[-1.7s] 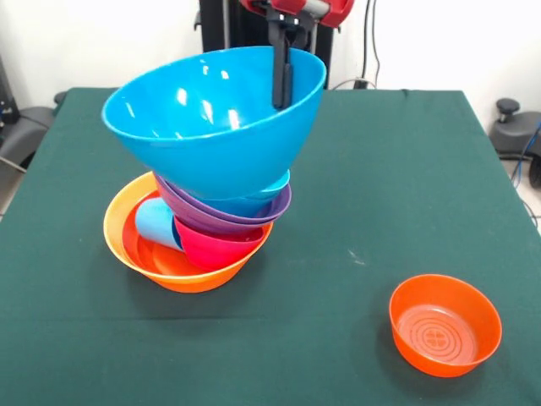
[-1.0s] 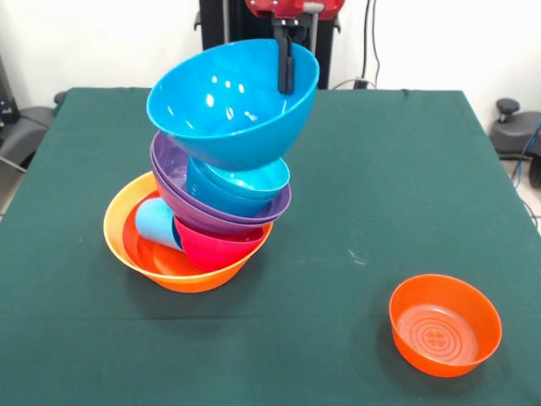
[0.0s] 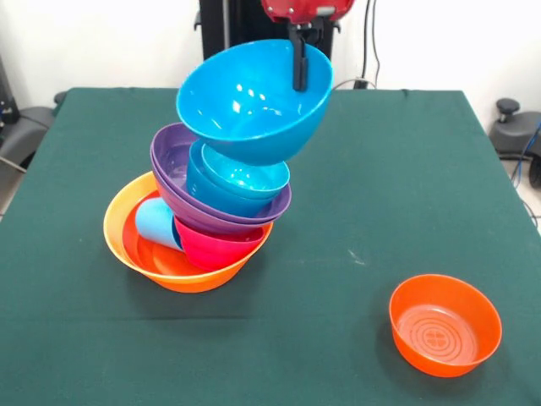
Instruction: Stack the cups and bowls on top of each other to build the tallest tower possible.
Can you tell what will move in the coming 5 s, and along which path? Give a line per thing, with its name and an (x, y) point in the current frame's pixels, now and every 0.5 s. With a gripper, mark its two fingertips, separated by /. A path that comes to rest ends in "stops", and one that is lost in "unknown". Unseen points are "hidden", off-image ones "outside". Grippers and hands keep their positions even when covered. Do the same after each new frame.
large blue bowl: (257, 101) (257, 124) (252, 137) (250, 141) (245, 145) (259, 164) (250, 165) (249, 160) (242, 150) (238, 142) (255, 143)
gripper: (308, 85)/(308, 85) (317, 111)/(317, 111) (297, 120)/(297, 120) (281, 124)/(281, 124) (284, 130)/(284, 130) (281, 130)/(254, 135) (273, 128)/(244, 133) (276, 123)/(247, 128) (270, 108)/(240, 111) (265, 106)/(235, 109) (267, 116)/(240, 120)

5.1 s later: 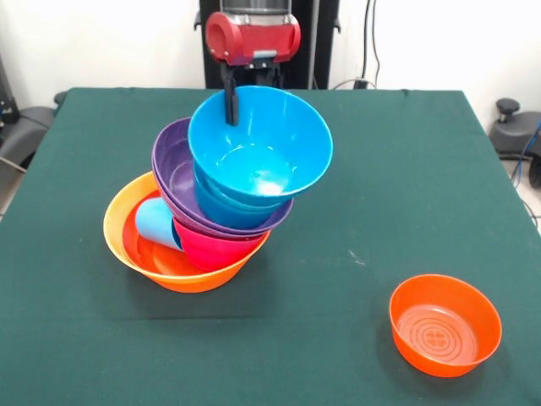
large blue bowl: (260, 144) (260, 145) (258, 142) (250, 139) (236, 134) (238, 136) (257, 145) stops
gripper: (271, 119)/(244, 123) (284, 132)/(261, 138) (269, 130)/(245, 135) (257, 124)/(232, 128) (243, 116)/(216, 118) (245, 115)/(218, 117) (261, 120)/(236, 123) (282, 127)/(263, 132) (283, 128)/(264, 133) (278, 126)/(259, 132) (287, 126)/(268, 132)

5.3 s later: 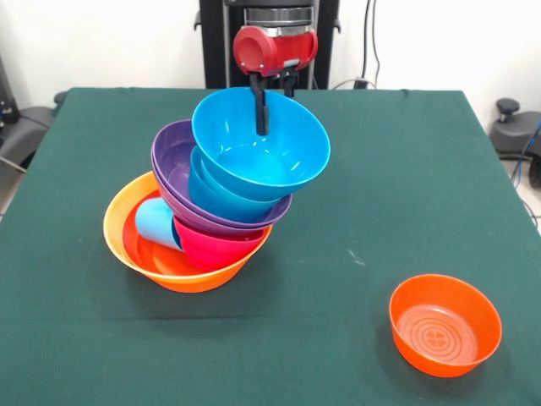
gripper: (291, 125)/(272, 131) (288, 121)/(269, 129) (288, 117)/(270, 126) (289, 105)/(270, 114) (301, 87)/(282, 97) (322, 72)/(304, 83) (345, 85)/(325, 94) (391, 132)/(362, 141) (370, 199)/(329, 203) (306, 249)/(264, 250) (343, 280)/(300, 280)

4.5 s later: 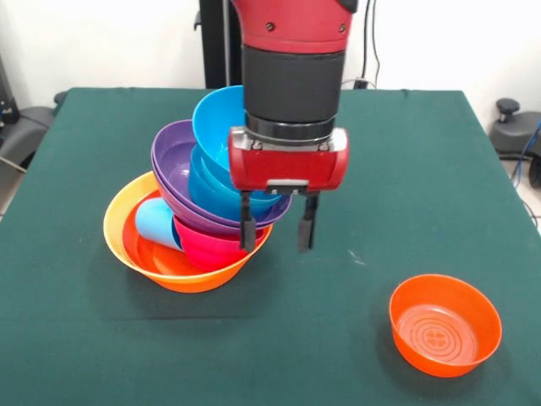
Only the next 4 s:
gripper: (307, 248)/(265, 249) (337, 278)/(294, 278) (459, 305)/(416, 308) (453, 322)/(412, 324) (392, 329)/(354, 329) (380, 328)/(342, 327) (386, 327)/(347, 325) (391, 323)/(352, 322) (397, 318)/(360, 317)

